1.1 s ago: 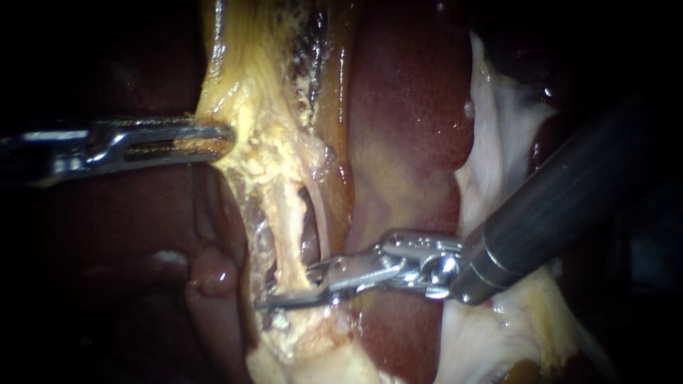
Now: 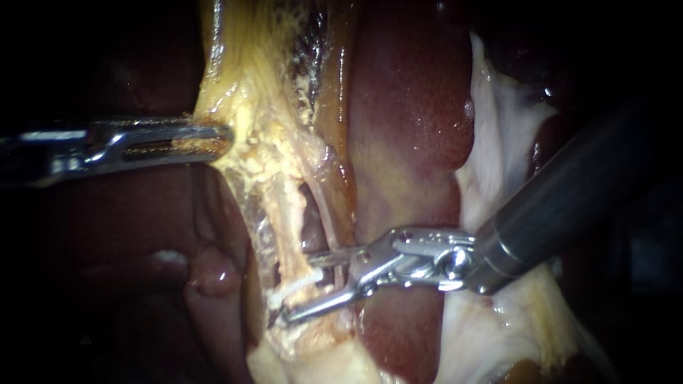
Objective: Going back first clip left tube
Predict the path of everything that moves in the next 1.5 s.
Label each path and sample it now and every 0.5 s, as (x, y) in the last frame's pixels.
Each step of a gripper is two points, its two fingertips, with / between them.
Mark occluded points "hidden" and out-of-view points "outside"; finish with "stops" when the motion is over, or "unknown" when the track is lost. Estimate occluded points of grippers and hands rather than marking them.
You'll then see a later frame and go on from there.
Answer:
right gripper: (276, 266)/(274, 321) (326, 237)/(333, 300) (369, 202)/(381, 273) (387, 182)/(398, 258)

